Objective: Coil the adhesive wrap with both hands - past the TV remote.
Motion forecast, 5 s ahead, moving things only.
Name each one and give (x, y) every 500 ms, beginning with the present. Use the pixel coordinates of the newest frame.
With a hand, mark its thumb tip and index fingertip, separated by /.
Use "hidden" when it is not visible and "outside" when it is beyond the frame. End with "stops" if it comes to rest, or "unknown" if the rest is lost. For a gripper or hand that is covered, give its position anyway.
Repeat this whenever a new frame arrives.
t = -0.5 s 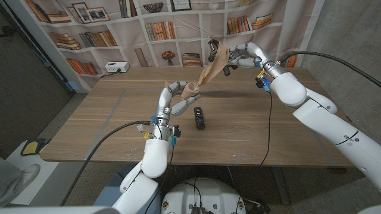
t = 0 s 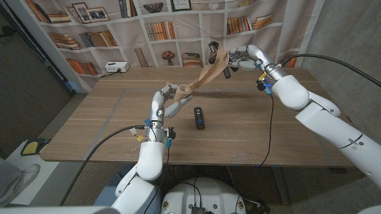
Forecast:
tan adhesive wrap: (205, 75) (202, 79) (198, 82) (196, 86) (193, 89) (193, 91) (192, 91) (191, 91) stops
black clamp-like tool: (220, 60) (218, 64) (216, 68) (214, 74) (213, 77) (213, 80) (210, 83) (208, 86) (206, 89) (204, 94) (203, 98)
left robot hand: (193, 96)/(180, 86) (186, 97)/(173, 89) (178, 98)/(166, 91) (175, 99)/(163, 93) (171, 102)/(163, 93) (173, 102)/(164, 93) (173, 98)/(165, 89) (174, 94)/(167, 86) (175, 91)/(168, 82) (178, 89)/(171, 80) (181, 87)/(174, 78)
right robot hand: (229, 65)/(226, 56) (227, 69)/(224, 60) (225, 72)/(222, 63) (224, 77)/(220, 67) (223, 81)/(219, 71) (221, 84)/(218, 74) (220, 86)/(216, 76) (218, 88)/(214, 79) (217, 91)/(212, 82) (215, 95)/(210, 86) (214, 98)/(208, 89)

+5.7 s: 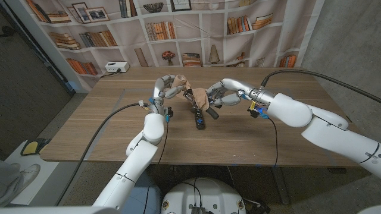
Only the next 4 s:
black clamp-like tool: (201, 104) (199, 108) (198, 112) (196, 115) (195, 117) (194, 118) stops
right robot hand: (211, 103)/(205, 93) (210, 106)/(204, 97) (208, 110)/(202, 101) (206, 114)/(200, 104) (204, 116)/(198, 107) (203, 118)/(197, 108) (201, 119)/(196, 109) stops

